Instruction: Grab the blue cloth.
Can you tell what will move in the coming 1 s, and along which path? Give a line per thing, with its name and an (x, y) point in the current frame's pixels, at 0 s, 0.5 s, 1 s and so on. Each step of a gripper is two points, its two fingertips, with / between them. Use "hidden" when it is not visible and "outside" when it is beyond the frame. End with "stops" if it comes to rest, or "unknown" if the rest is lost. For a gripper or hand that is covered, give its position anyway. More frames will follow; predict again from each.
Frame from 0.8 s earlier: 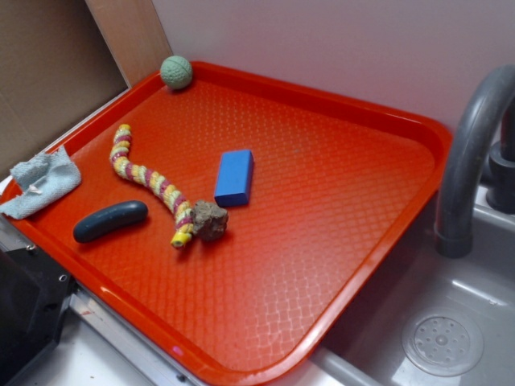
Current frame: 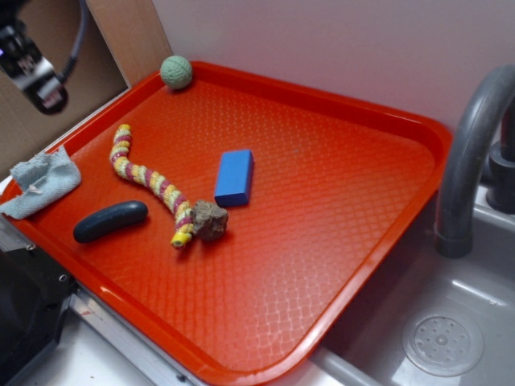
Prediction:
light blue cloth: (42, 183) (38, 187) (31, 195)
black robot gripper: (55, 108)/(0, 68) (75, 190)/(19, 154) (60, 219)/(10, 186)

